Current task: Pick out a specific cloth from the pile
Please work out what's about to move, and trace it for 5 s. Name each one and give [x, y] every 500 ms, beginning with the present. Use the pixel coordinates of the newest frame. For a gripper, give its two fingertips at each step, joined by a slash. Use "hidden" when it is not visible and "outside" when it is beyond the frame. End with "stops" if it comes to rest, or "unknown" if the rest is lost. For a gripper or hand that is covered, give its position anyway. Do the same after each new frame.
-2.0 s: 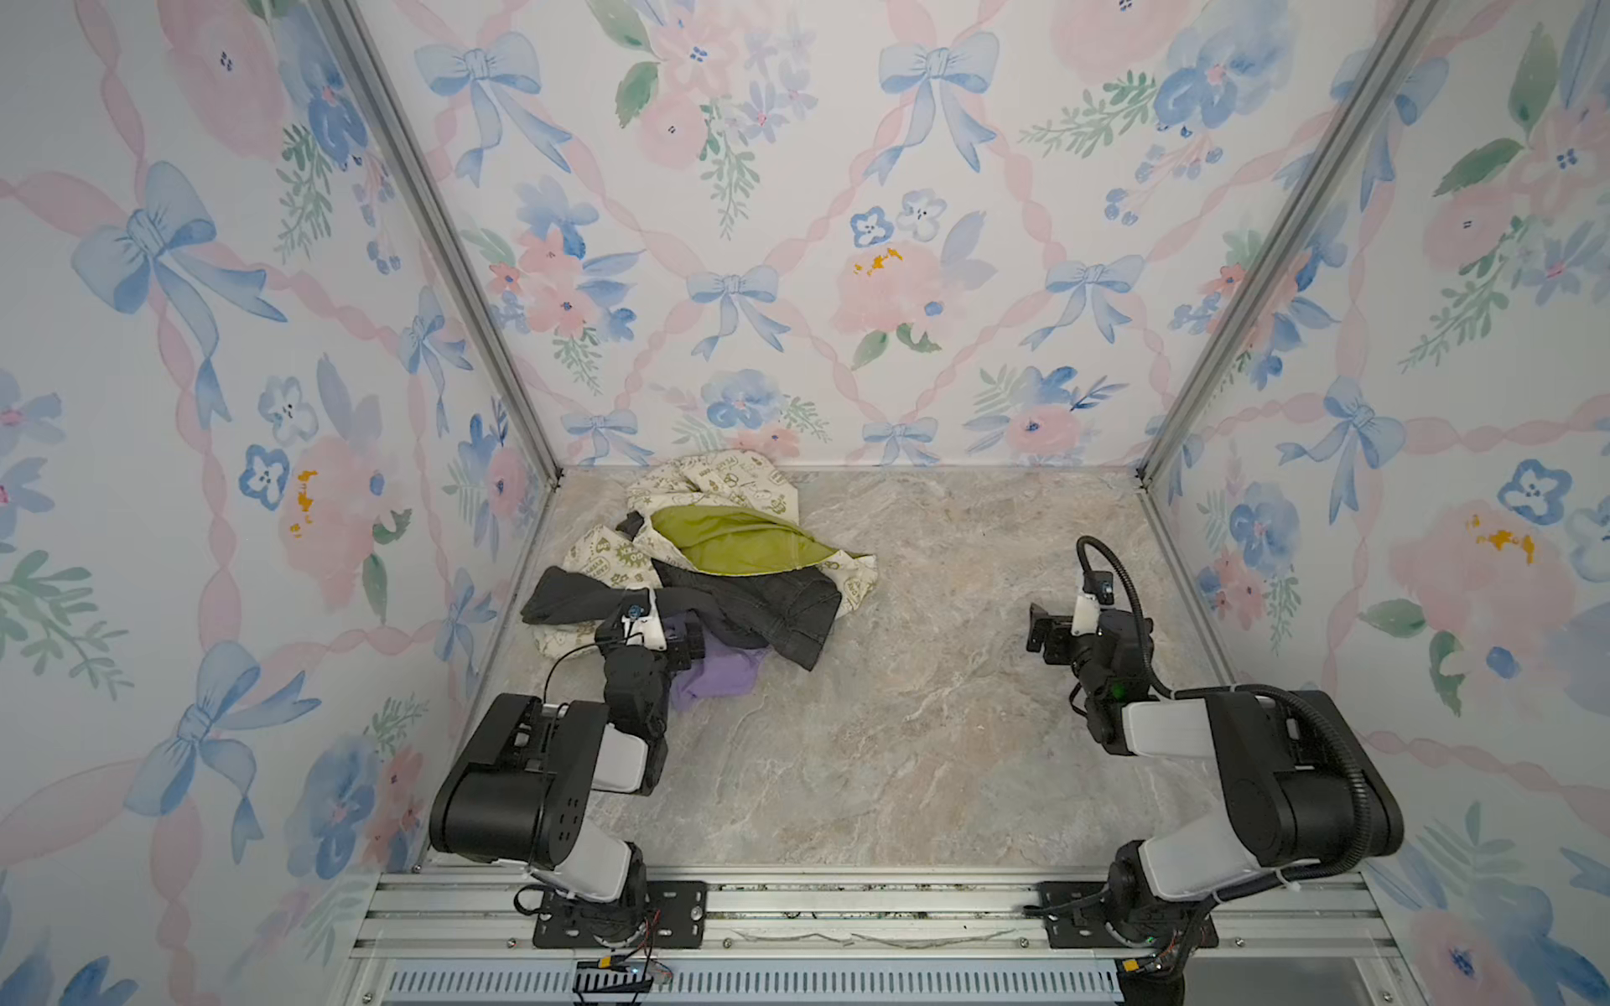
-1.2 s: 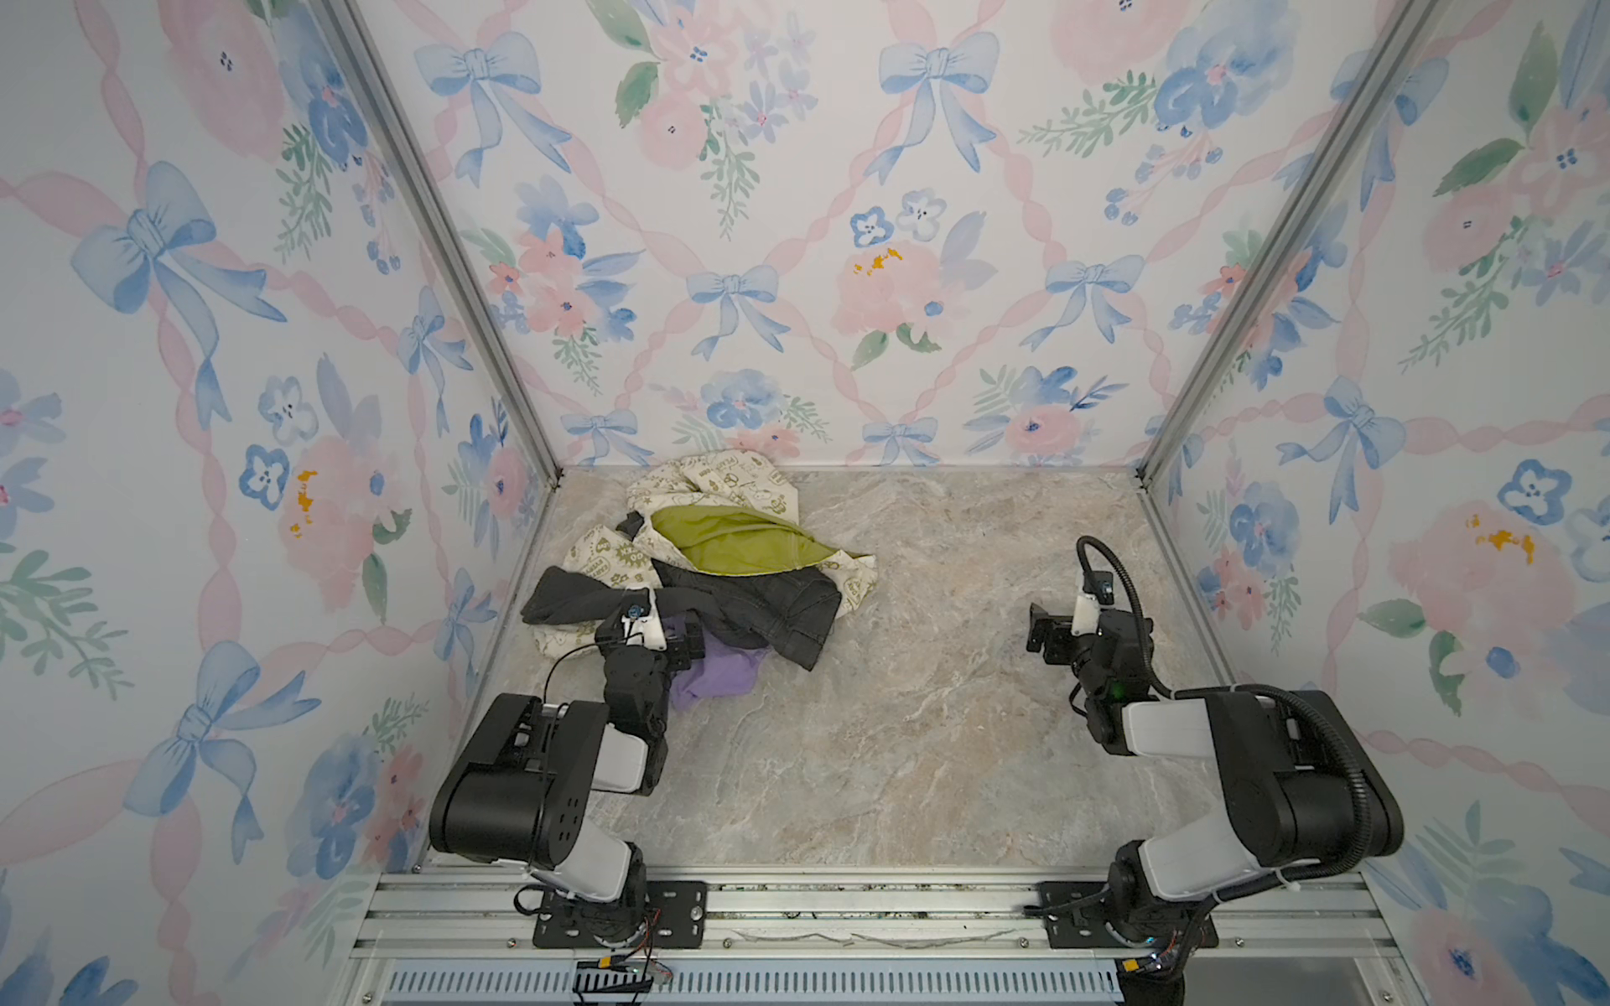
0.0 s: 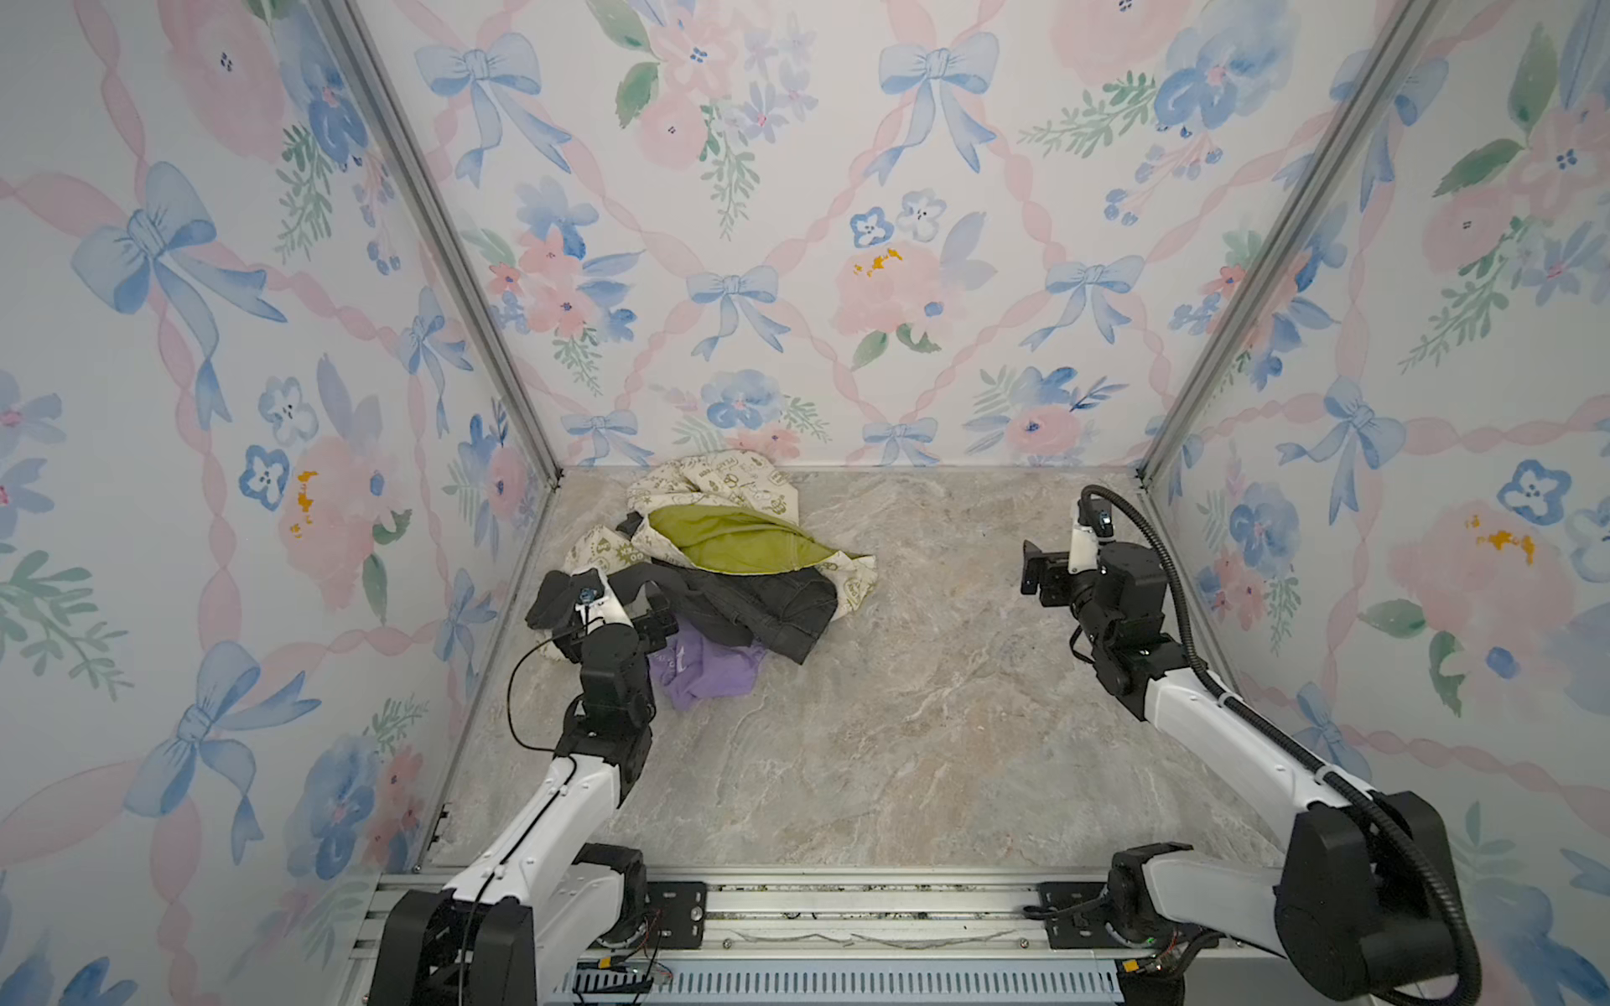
robot's left gripper: [580, 602]/[647, 579] [590, 631]/[657, 606] [630, 645]/[685, 611] [646, 638]/[691, 597] [641, 648]/[673, 620] [644, 640]/[667, 618] [653, 649]/[668, 635] [658, 643]/[660, 641] [658, 616]/[660, 614] [647, 556]/[649, 554] [639, 597]/[661, 570]
robot's right gripper: [1025, 544]/[1091, 540] [969, 532]/[1034, 512] [938, 529]/[1001, 502] [941, 527]/[1004, 499] [940, 531]/[1003, 503] [890, 565]/[944, 526] [821, 606]/[864, 555] [810, 601]/[852, 551] stops

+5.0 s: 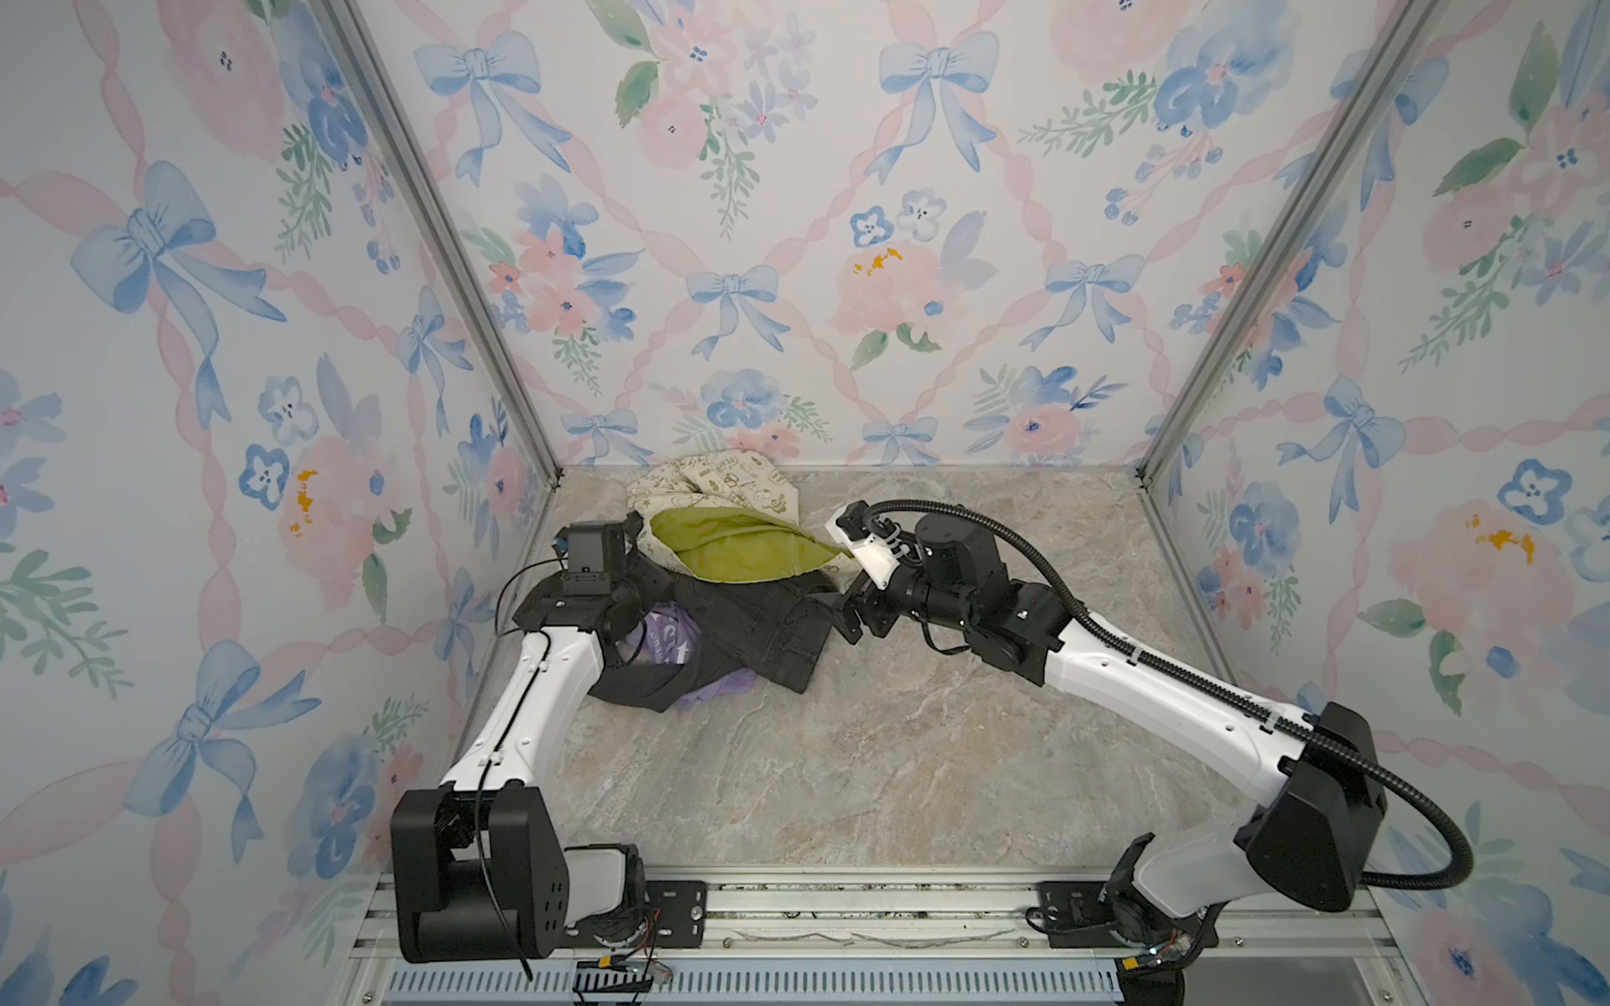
purple shirt: [684, 651] [689, 656] [689, 656] [674, 624] [662, 604] [657, 581] [650, 542] [670, 527] [728, 549] [786, 571] [800, 583]
robot's left gripper: [639, 598]/[661, 570] [650, 645]/[673, 621] [665, 634]/[667, 633] [662, 572]/[663, 571] [659, 534]/[661, 532] [651, 495]/[652, 493] [637, 414]/[638, 412] [647, 351]/[648, 350] [766, 384]/[767, 383] [796, 477]/[855, 470] [668, 487]/[727, 465]
robot's right gripper: [807, 600]/[848, 547] [809, 600]/[850, 547] [810, 599]/[851, 547] [808, 601]/[849, 548] [805, 600]/[845, 547] [805, 600]/[845, 548] [809, 598]/[850, 545] [816, 594]/[860, 542] [850, 560]/[905, 519] [904, 523]/[970, 498] [866, 521]/[928, 499]

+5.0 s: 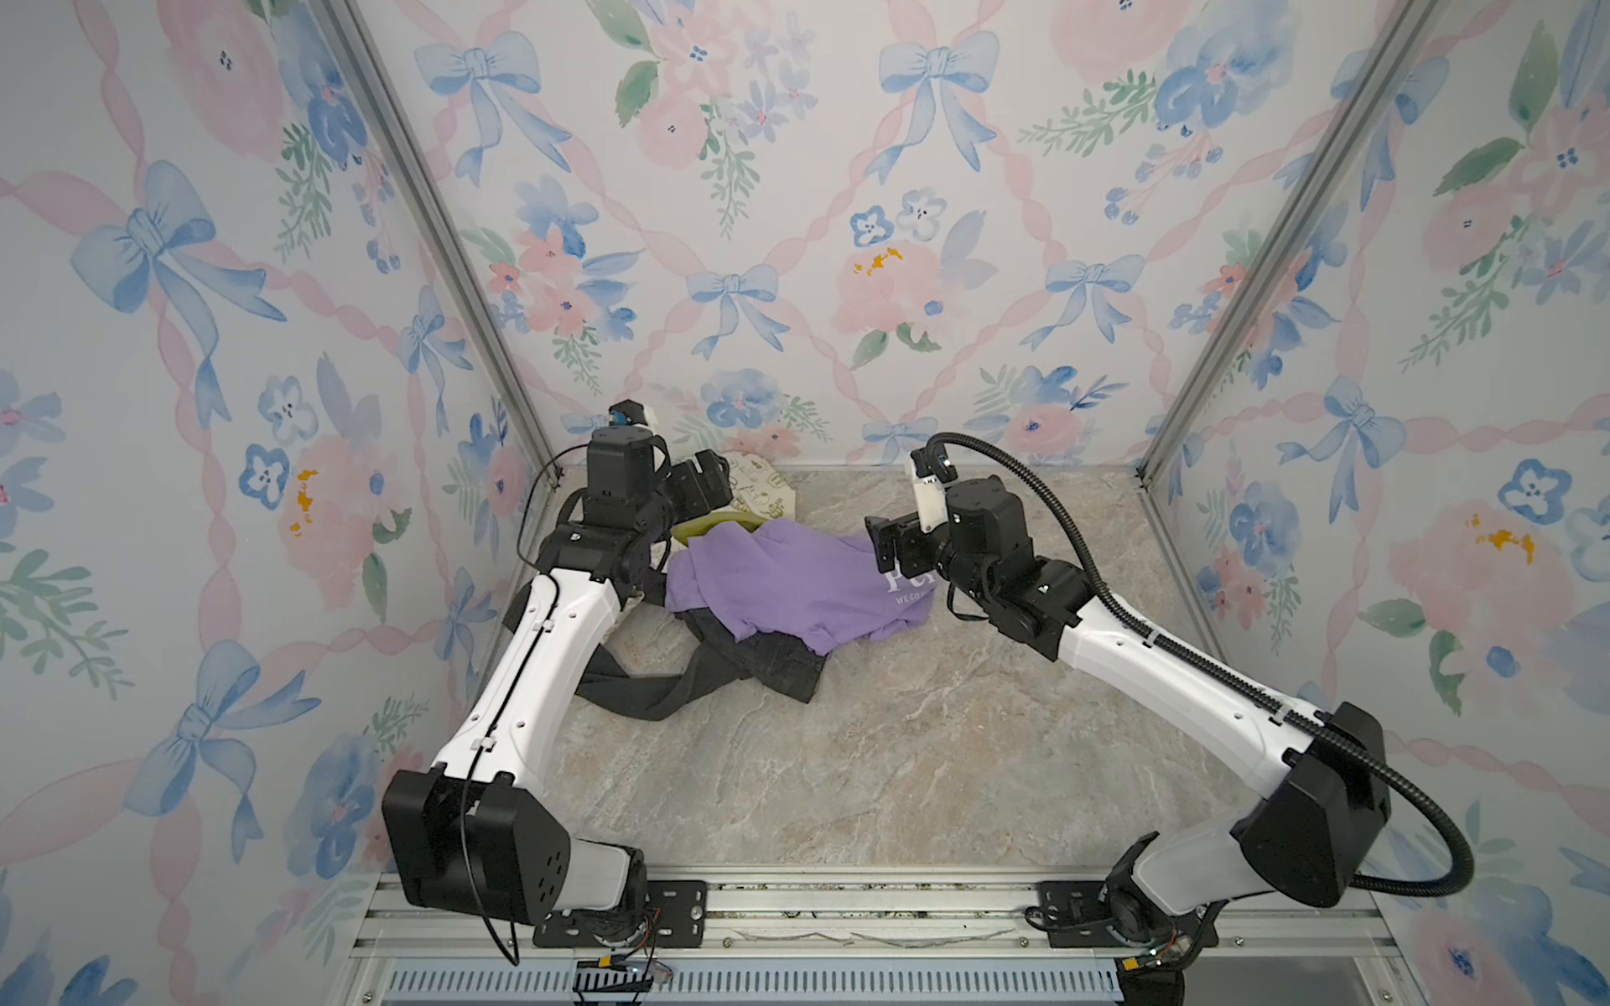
purple shirt: [800, 583] [800, 583] [800, 583] [806, 575] [811, 567] [820, 568] [828, 563] [828, 563] [860, 545] [935, 505] [1038, 450]
robot's left gripper: [668, 487]/[727, 465] [693, 548]/[735, 523] [731, 564]/[760, 547] [769, 554]/[770, 553] [786, 481]/[788, 480] [819, 459]/[820, 459] [841, 464]/[843, 464] [840, 471]/[847, 469] [803, 459]/[846, 454] [781, 458]/[834, 452] [767, 459]/[820, 453]
robot's right gripper: [866, 521]/[928, 499] [824, 524]/[883, 497] [831, 527]/[890, 499] [835, 525]/[895, 496] [835, 526]/[894, 496] [826, 528]/[880, 492] [827, 510]/[872, 478] [844, 493]/[844, 492] [933, 445]/[934, 444] [1086, 374]/[1088, 374] [1131, 266]/[1134, 266]

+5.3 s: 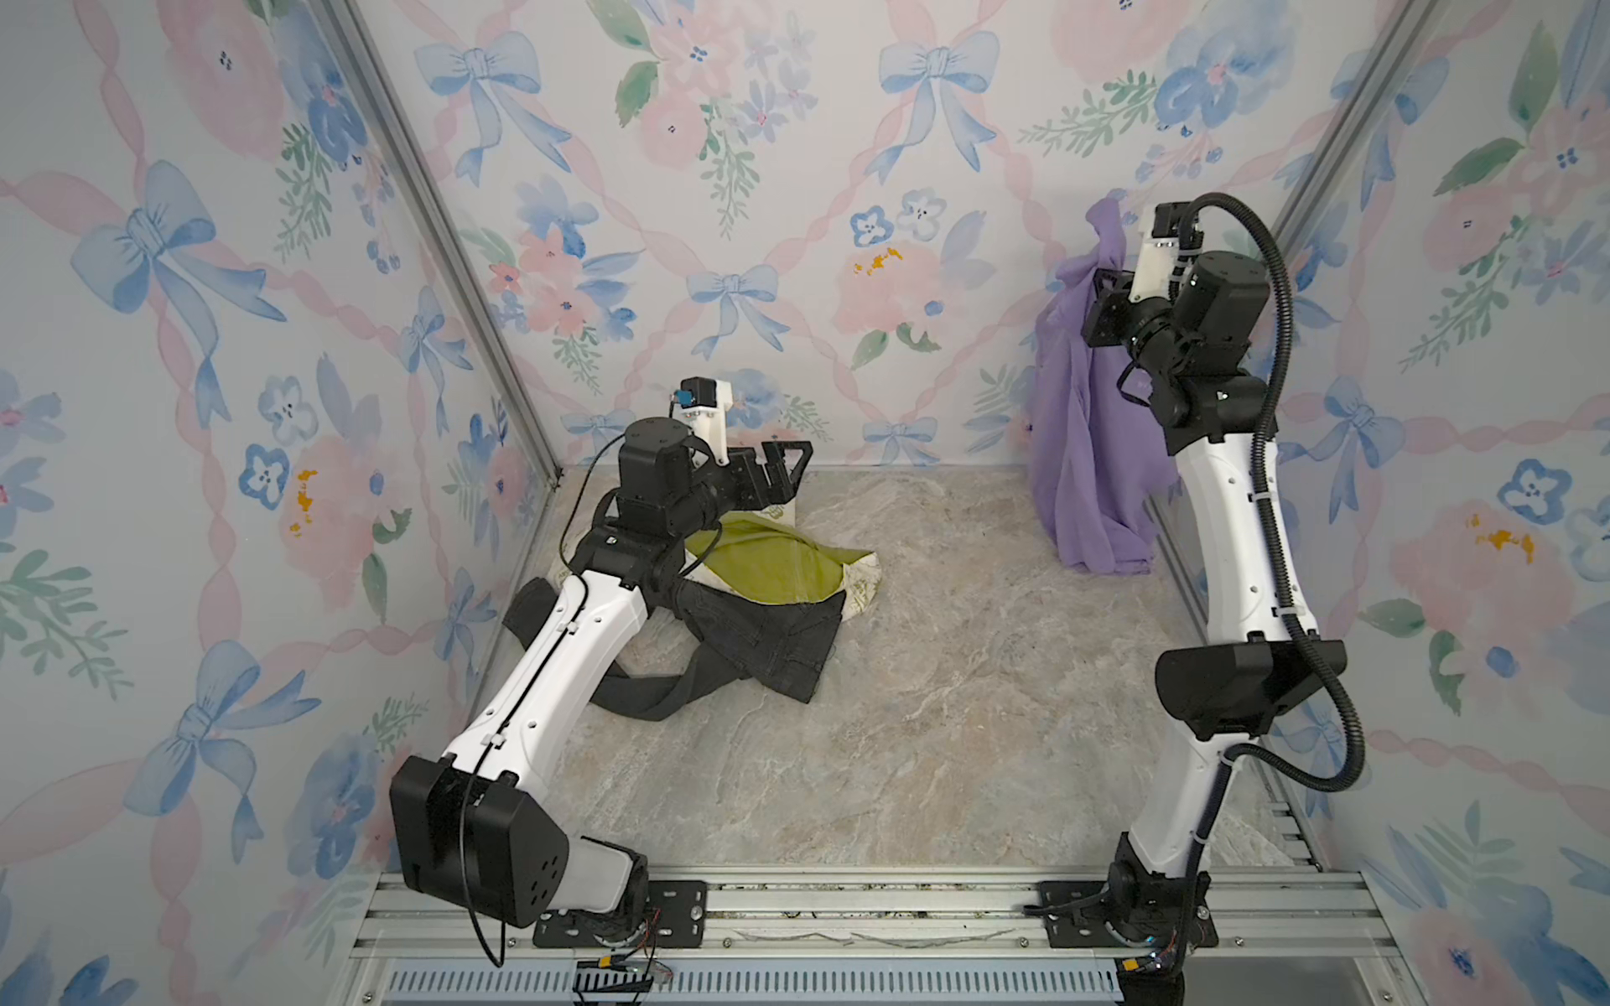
purple shirt: [1099, 417] [1029, 462] [1030, 515] [1039, 577] [1044, 612] [1046, 614] [1046, 614] [1040, 617] [1081, 501] [1089, 554] [1086, 605]
robot's left gripper: [756, 454]/[809, 448] [748, 455]/[802, 449] [737, 474]/[790, 466] [733, 477]/[786, 465] [728, 479]/[780, 464] [721, 488]/[775, 472] stops
robot's right gripper: [1102, 272]/[1104, 272] [1093, 347]/[1095, 347] [1117, 460]/[1120, 461] [1130, 589]/[1155, 593] [1132, 566]/[1207, 578] [1012, 558]/[1068, 551] [987, 627]/[1023, 611] [1007, 617]/[1008, 617] [1109, 386]/[1110, 385] [1125, 496]/[1127, 495] [1073, 584]/[1134, 589]

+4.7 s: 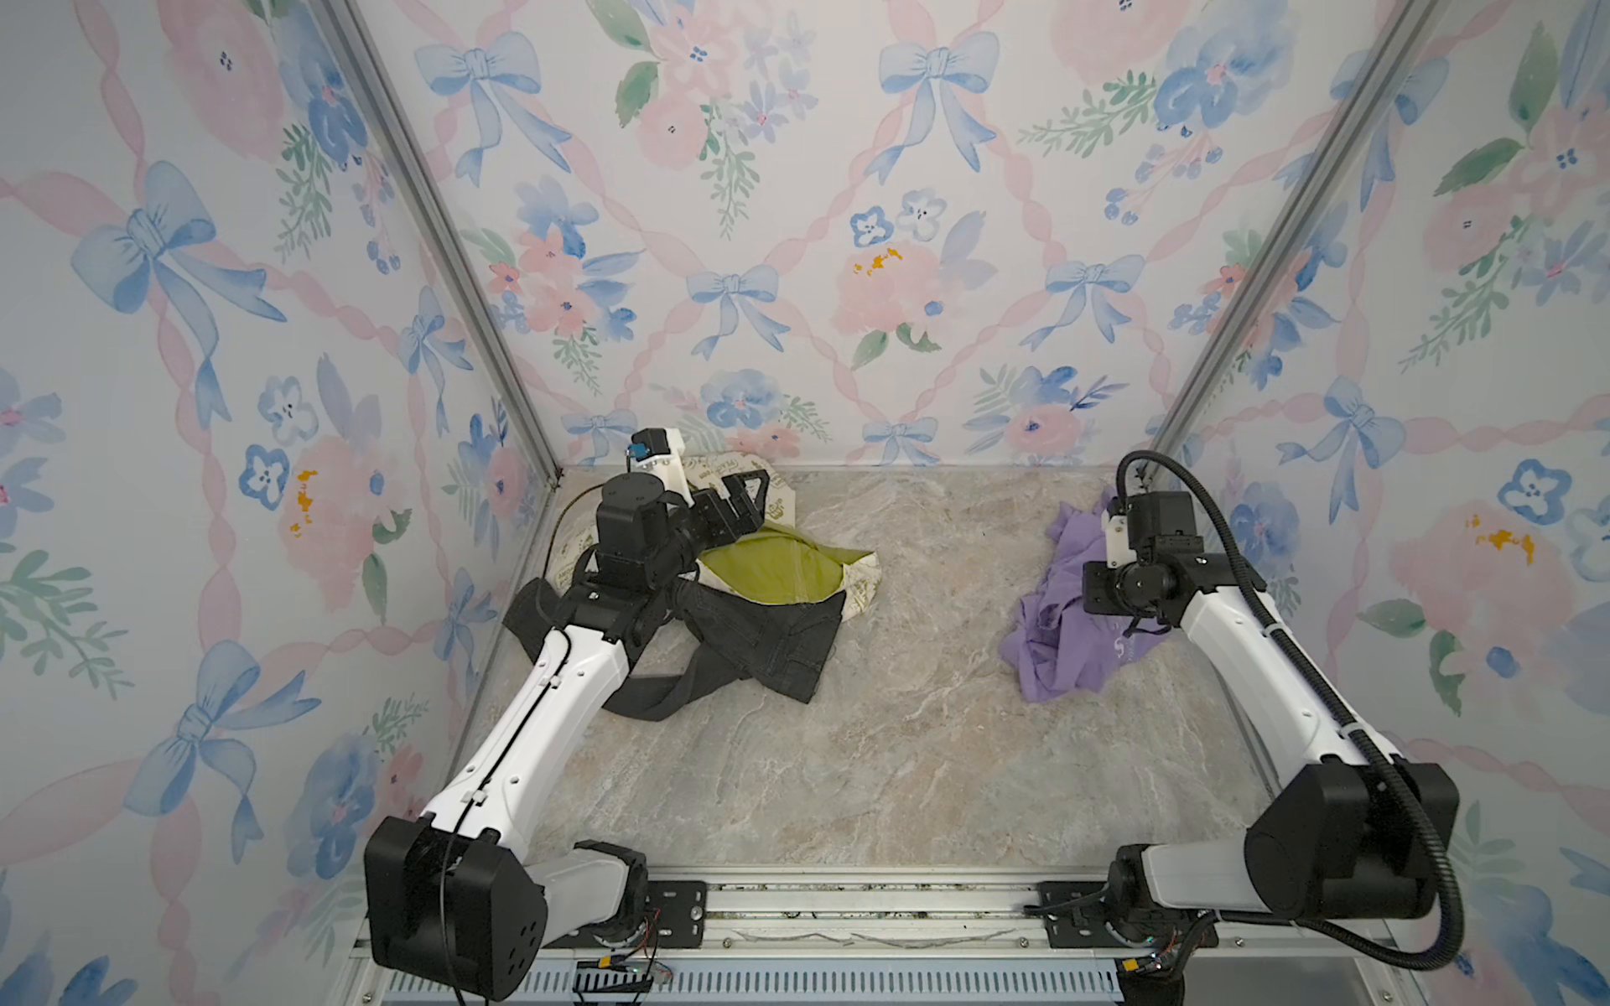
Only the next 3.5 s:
robot's left gripper: [713, 494]/[765, 476] [716, 498]/[767, 480] [654, 519]/[717, 505] [614, 600]/[682, 587] [618, 621]/[682, 612] [626, 612]/[689, 608] stops
robot's right gripper: [1088, 590]/[1114, 591] [1074, 541]/[1138, 546] [1094, 502]/[1165, 510] [1087, 599]/[1154, 617] [1060, 610]/[1122, 622] [1039, 601]/[1100, 605] stops

